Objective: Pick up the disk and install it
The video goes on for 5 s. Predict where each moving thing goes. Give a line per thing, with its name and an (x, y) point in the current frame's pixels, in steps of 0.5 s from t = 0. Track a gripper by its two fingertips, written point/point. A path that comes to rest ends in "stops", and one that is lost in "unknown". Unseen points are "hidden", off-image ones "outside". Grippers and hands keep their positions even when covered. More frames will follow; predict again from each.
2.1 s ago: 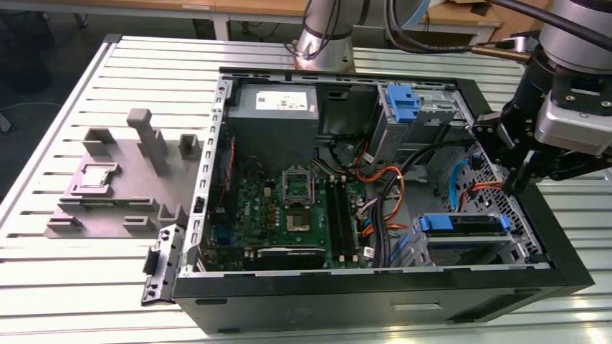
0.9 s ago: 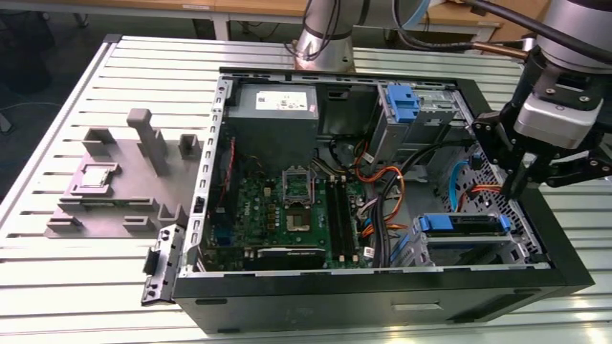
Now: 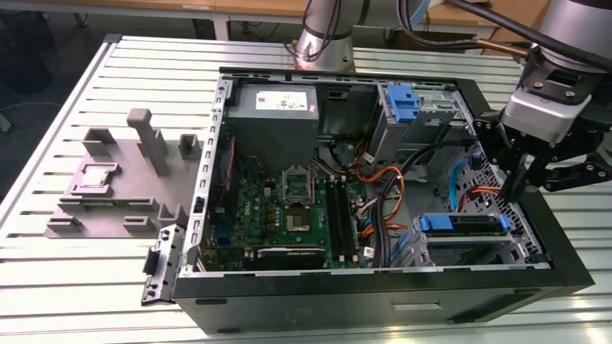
gripper: (506, 194)/(512, 197) (506, 196)/(512, 199) (505, 197)/(511, 201) (504, 199)/(510, 202) (503, 200)/(508, 204) (502, 202)/(507, 206) (500, 203)/(504, 208) (498, 205)/(502, 209) (497, 205)/(500, 210) (491, 200)/(494, 204) (488, 199)/(491, 203)

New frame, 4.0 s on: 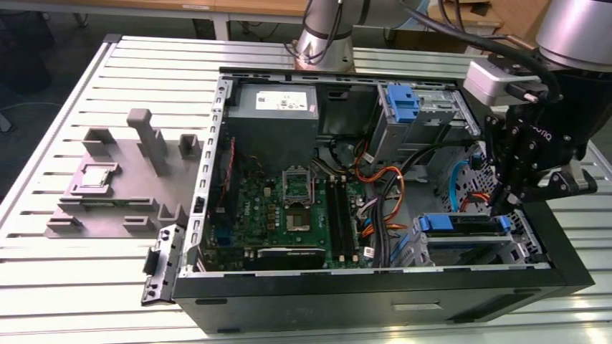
gripper: (497, 205)/(500, 210) (491, 200)/(494, 204) (488, 199)/(491, 203) (487, 200)/(490, 204) (487, 201)/(489, 206) (486, 202)/(488, 206) (486, 203)/(488, 208) (485, 203)/(487, 208) (485, 205)/(487, 210) stops

